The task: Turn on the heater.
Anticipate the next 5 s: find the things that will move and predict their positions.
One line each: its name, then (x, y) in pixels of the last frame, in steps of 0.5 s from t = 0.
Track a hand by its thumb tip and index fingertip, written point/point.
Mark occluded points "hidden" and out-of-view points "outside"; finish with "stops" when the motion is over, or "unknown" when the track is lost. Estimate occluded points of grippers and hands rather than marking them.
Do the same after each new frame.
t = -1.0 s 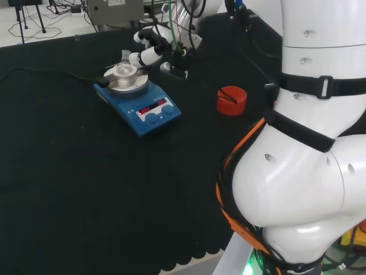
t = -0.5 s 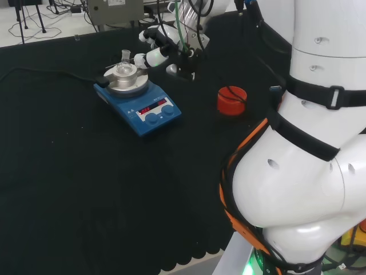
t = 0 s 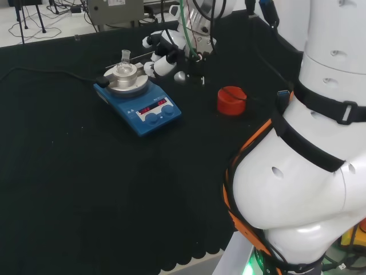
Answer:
white and black robot hand: (148, 70)/(146, 44) (158, 87)/(152, 61) (165, 100)/(155, 78) (169, 107)/(157, 91) (173, 110)/(158, 98) (173, 114)/(155, 105) (171, 117)/(152, 110) (168, 119)/(150, 113) (167, 120)/(149, 114) stops

